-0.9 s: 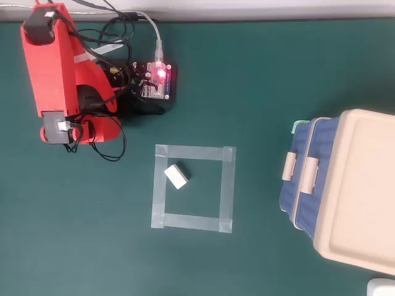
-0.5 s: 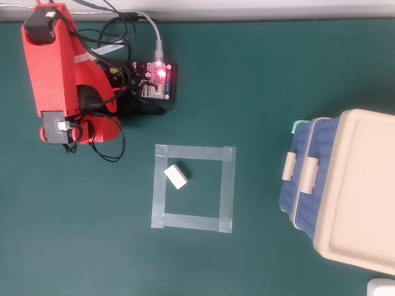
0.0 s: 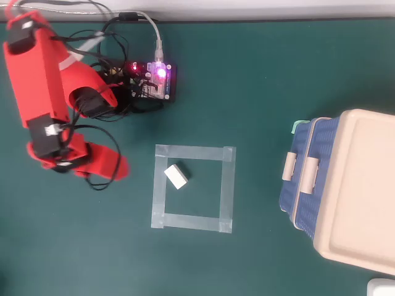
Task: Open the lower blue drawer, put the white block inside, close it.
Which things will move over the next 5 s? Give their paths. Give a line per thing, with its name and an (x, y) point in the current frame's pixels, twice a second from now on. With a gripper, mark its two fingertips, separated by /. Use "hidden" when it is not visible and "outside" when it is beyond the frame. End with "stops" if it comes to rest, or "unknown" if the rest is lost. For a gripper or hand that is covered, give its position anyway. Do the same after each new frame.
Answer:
white block: (177, 176) (177, 176) (177, 176) (177, 176) (177, 176) (177, 176) (177, 176) (177, 176) (177, 176) (177, 176) (194, 176)
blue drawer with beige handle: (325, 174) (325, 174) (325, 174) (327, 175) (328, 175) (316, 173) (297, 169) (278, 166) stops
gripper: (109, 171)/(127, 172) (199, 151)/(210, 152) (264, 169)/(269, 165) (297, 166)/(303, 162) (298, 157)/(302, 156) (256, 155)/(258, 155) (211, 157)/(217, 158) (159, 169)/(174, 159) (178, 186)/(190, 173) (173, 186)/(186, 175) (179, 180)/(184, 177)

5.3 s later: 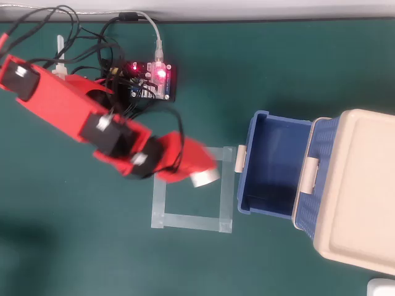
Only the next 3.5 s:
white block: (204, 176) (272, 177) hidden hidden hidden hidden hidden hidden
blue drawer with beige handle: (278, 166) (278, 166) (296, 169) (313, 172) (328, 175) stops
gripper: (202, 169)/(208, 166) (273, 166)/(280, 165) (200, 142)/(220, 141) (244, 162)/(263, 163) (241, 179)/(261, 181) (79, 194)/(99, 193) (100, 134)/(117, 132) (100, 133)/(117, 131)

